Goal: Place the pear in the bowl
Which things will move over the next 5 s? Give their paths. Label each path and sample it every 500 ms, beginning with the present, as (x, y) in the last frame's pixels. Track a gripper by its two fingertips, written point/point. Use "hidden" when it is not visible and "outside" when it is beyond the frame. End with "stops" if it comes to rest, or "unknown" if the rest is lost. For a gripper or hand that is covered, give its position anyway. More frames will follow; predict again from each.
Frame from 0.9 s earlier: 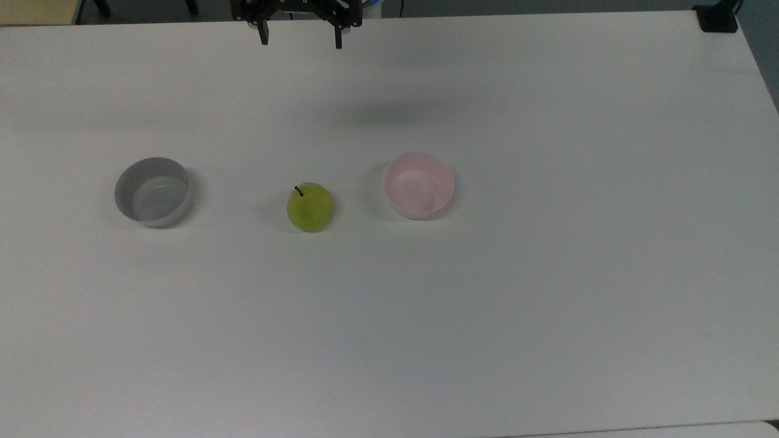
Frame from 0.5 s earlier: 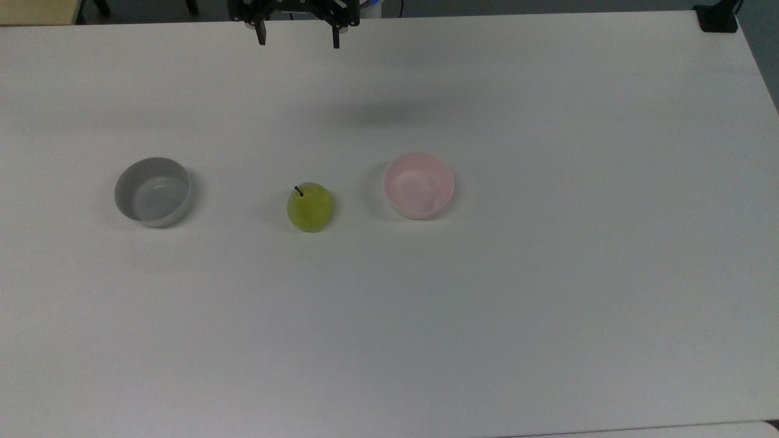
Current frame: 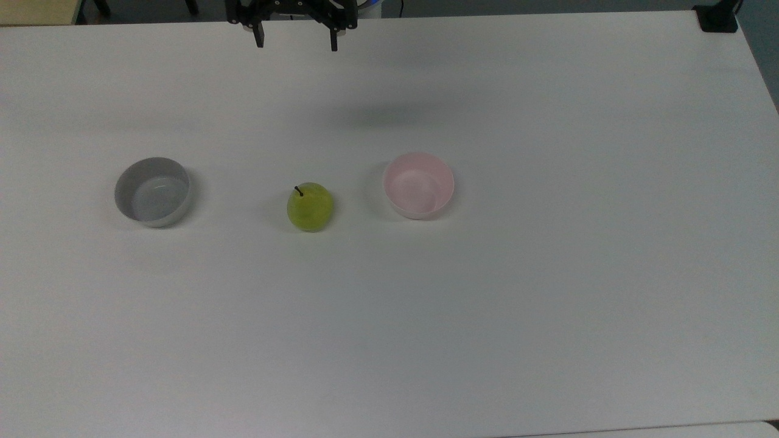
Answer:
green pear: (310, 207) (310, 207) (310, 207) (310, 207) (310, 207) (310, 207) (308, 204) (302, 186) (286, 156) (323, 146) (385, 143)
gripper: (265, 44)/(331, 46) (264, 77)/(330, 79) (260, 116)/(324, 116) (268, 169)/(326, 169) (278, 197)/(332, 195) (285, 208)/(337, 205) (288, 210)/(331, 207) (284, 194)/(327, 193) (261, 151)/(312, 152) (285, 144)/(336, 143) (364, 141)/(412, 137)

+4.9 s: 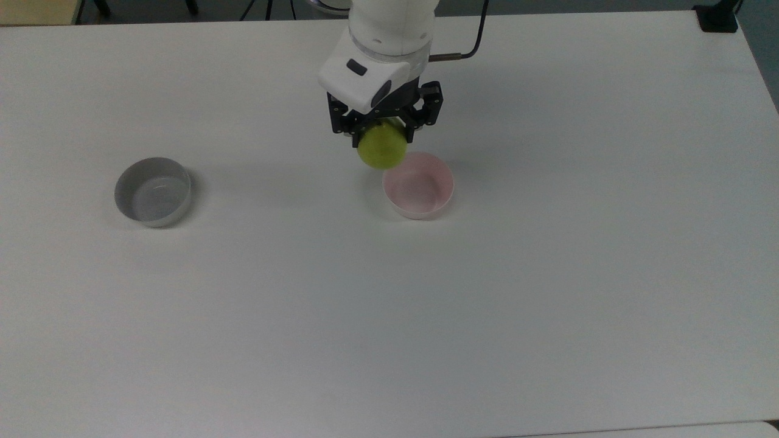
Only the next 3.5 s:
green pear: (382, 144) (408, 143) (413, 158) (412, 170) (412, 178) (408, 186) stops
gripper: (358, 142)/(406, 138) (385, 143)/(429, 137) (393, 161)/(435, 155) (393, 172)/(434, 168) (391, 173)/(435, 168) (386, 173)/(437, 168) (384, 167)/(437, 163) (358, 109)/(418, 108)

